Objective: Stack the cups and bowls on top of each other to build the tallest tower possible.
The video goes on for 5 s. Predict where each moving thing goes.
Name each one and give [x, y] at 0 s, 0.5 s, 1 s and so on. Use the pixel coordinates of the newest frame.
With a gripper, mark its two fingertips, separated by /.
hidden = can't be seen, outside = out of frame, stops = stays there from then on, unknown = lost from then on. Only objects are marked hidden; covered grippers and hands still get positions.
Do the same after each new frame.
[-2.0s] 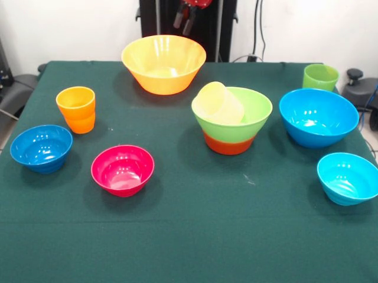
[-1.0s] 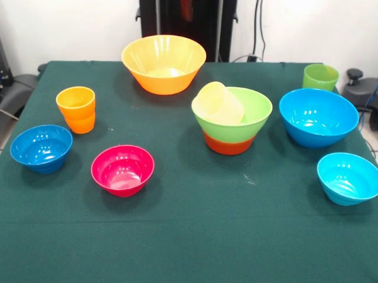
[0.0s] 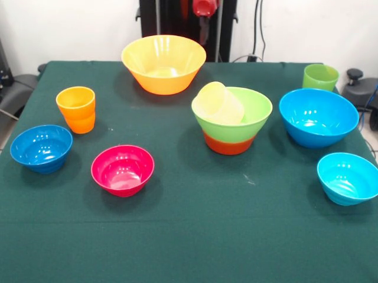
gripper: [206, 38]/[204, 42] [218, 31]/[219, 33] [217, 26]/[219, 28] [206, 18]/[207, 20] [198, 16]/[197, 18] [190, 22]/[188, 23] [191, 43]/[190, 45] [189, 55]/[189, 56] [183, 58]/[184, 60] [192, 34]/[195, 38] outside

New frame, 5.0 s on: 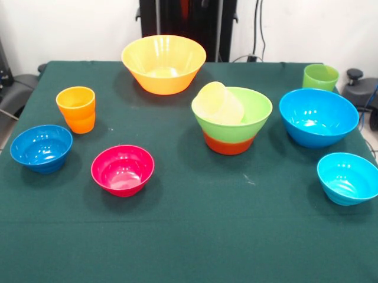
gripper: outside/[203, 3] outside outside/[201, 1] outside outside outside [254, 1]/[238, 5] [249, 12]/[233, 16] [252, 19]/[237, 23] [242, 23]/[226, 26] [236, 24]/[221, 28]

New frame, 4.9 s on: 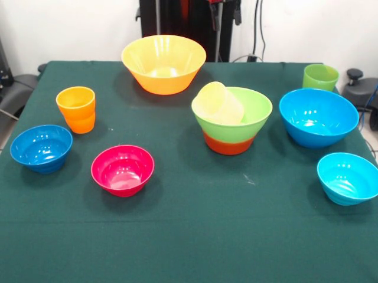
gripper: [237, 24]/[221, 28] [237, 25]/[221, 30] [232, 30]/[216, 35] [221, 34]/[205, 38] [218, 35]/[202, 40] [204, 43]/[189, 47] [202, 59]/[187, 62] [210, 65]/[196, 68] [213, 65]/[198, 68] [212, 65]/[197, 68] [207, 63]/[193, 66]

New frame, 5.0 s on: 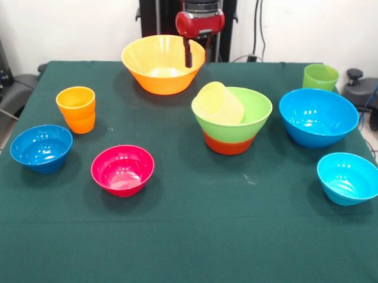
large orange bowl: [164, 64] [163, 64] [169, 53] [174, 49] [175, 49] [170, 51] [159, 60] stops
gripper: [207, 63]/[193, 66] [199, 64]/[185, 66] [195, 74]/[180, 74] [189, 83]/[174, 82] [187, 83]/[172, 82] [187, 75]/[172, 76] [192, 55]/[180, 57] [197, 37]/[186, 38] [202, 35]/[189, 36] [207, 36]/[194, 37] [228, 32]/[214, 37]

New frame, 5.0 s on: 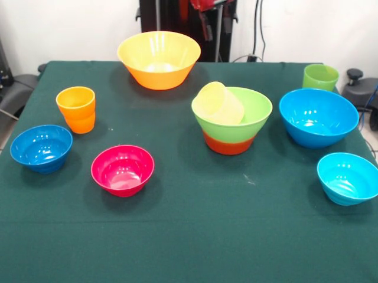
gripper: [226, 32]/[211, 38] [245, 25]/[231, 33] [253, 28]/[238, 37] [244, 29]/[228, 37] [237, 29]/[221, 36] [216, 31]/[200, 36] [204, 33]/[189, 37] [198, 39]/[183, 41] [195, 43]/[181, 45] [194, 47]/[180, 50] [206, 46]/[193, 49]

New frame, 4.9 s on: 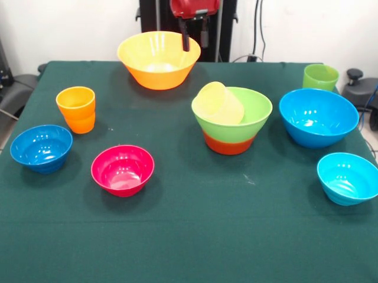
gripper: [204, 46]/[190, 49] [222, 43]/[209, 46] [217, 45]/[203, 48] [198, 61]/[183, 60] [192, 67]/[182, 66] [186, 69]/[177, 67] [179, 69]/[169, 67] [179, 73]/[171, 74] [191, 78]/[185, 83] [200, 83]/[195, 89] [207, 87]/[207, 87]

